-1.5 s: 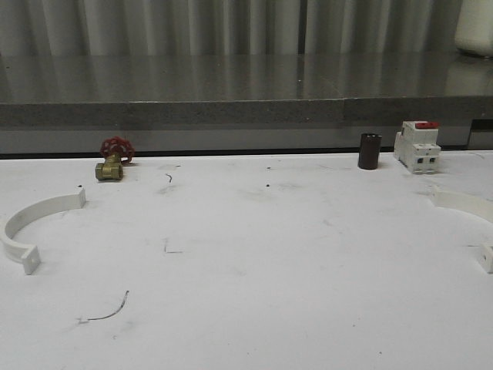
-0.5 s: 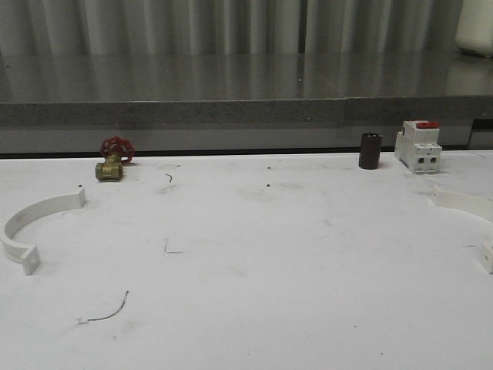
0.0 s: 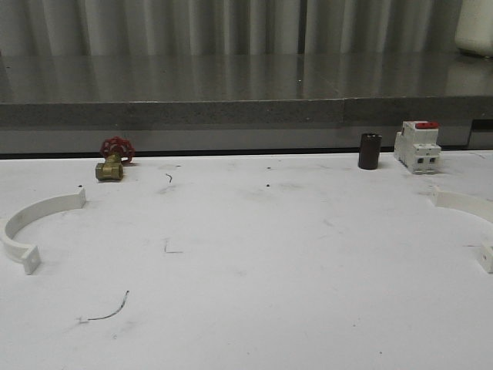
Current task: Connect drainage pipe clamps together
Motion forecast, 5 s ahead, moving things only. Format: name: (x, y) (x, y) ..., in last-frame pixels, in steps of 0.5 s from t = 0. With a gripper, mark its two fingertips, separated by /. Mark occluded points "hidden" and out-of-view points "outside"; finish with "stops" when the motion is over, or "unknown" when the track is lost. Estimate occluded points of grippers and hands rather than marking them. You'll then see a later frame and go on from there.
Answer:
white half-ring pipe clamp: (39, 230) (39, 230) (39, 230) (39, 230) (39, 230) (39, 230) (39, 229) (39, 229) (85, 222) (192, 208) (223, 207)
robot's left gripper: outside outside outside outside outside outside outside/(22, 211) (2, 228)/(21, 228) (28, 223)/(40, 223) (165, 204)/(177, 202) (209, 211)/(223, 209)

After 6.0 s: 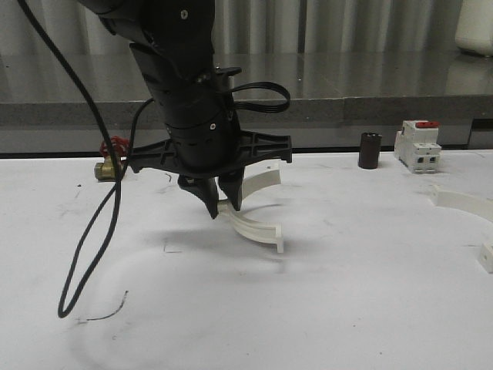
white half-ring pipe clamp: (252, 208) (245, 227) stops
robot's left gripper: (220, 207)/(234, 206) (214, 225)/(228, 225) (209, 225)/(235, 225) (155, 99)/(180, 104) outside outside stops

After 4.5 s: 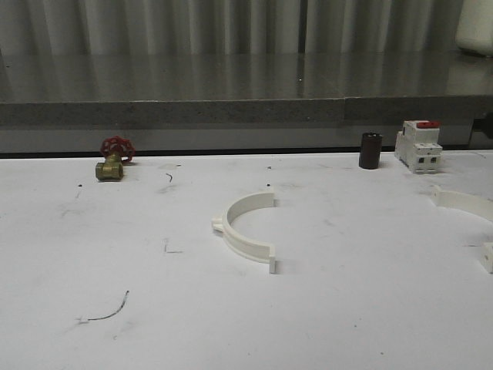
white half-ring pipe clamp: (481, 227) (481, 227) (468, 217) (427, 205) (365, 204) (333, 218) (311, 223) (306, 217) (306, 217) (306, 219) (305, 226)
robot's right gripper: outside outside outside (453, 197)/(472, 199) (366, 200)/(386, 204) (337, 221)/(357, 225) (330, 226)/(349, 230) (323, 221)/(342, 226) (323, 221)/(341, 226) (321, 221)/(343, 226) (317, 219)/(346, 227)

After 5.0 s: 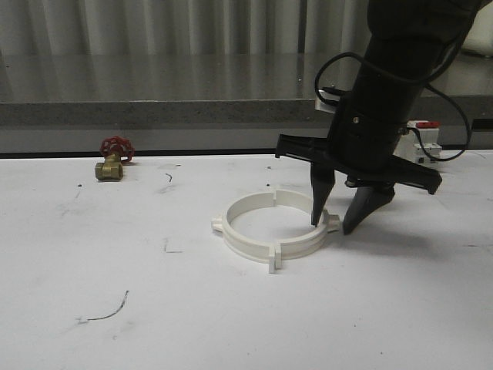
robot's right gripper: (317, 219)/(346, 227) (320, 215)/(351, 222) (340, 89)/(366, 86) (477, 39)/outside outside stops

